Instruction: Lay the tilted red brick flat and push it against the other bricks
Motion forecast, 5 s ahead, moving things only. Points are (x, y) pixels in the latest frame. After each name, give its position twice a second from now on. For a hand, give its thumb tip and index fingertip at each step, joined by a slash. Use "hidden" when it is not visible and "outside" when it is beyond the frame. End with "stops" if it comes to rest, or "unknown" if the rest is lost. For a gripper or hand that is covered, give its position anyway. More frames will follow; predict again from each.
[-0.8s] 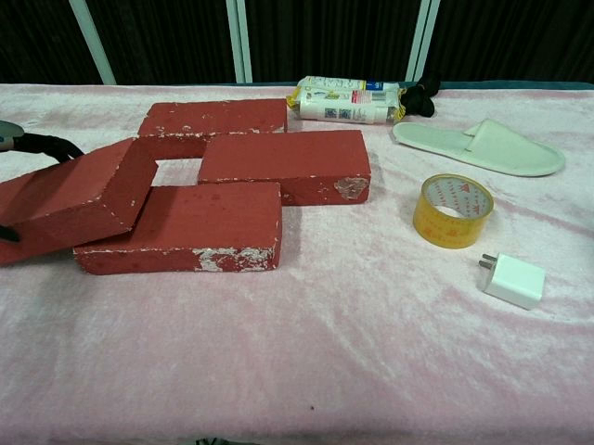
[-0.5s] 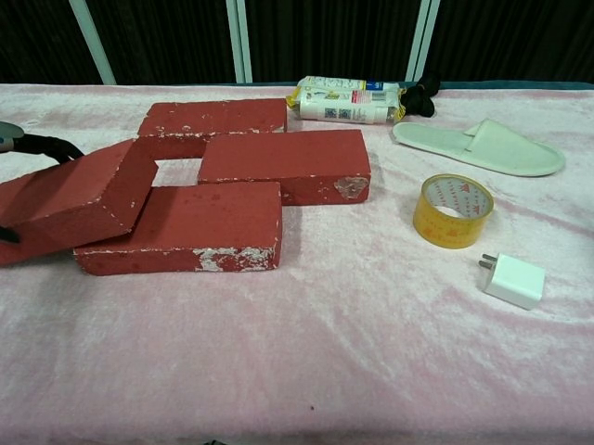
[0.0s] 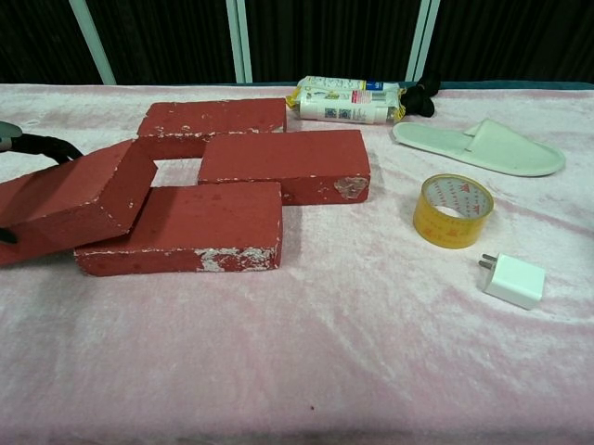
red brick: (60, 205) (55, 194) (49, 98) (80, 101) (95, 130) (100, 146) (100, 151) (102, 153) (107, 156) (111, 158) (117, 160)
robot hand: (16, 241)/(84, 161) (9, 230)/(79, 151) (6, 133)/(56, 59) (54, 122)/(108, 61) (73, 149)/(128, 95) (80, 164)/(136, 113) (83, 170)/(138, 118) (87, 173)/(141, 120) (93, 176)/(145, 123) (99, 178)/(149, 125) (105, 179)/(154, 123)

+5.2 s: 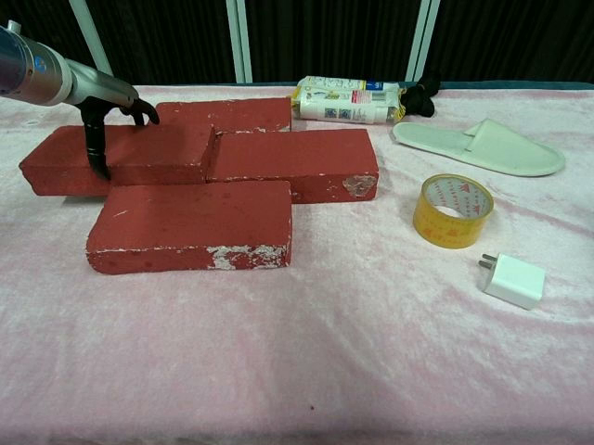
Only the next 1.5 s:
red brick: (120, 160) (125, 172) stops
robot hand: (108, 179)/(157, 122) (116, 175)/(159, 118) (72, 140)/(115, 70) outside

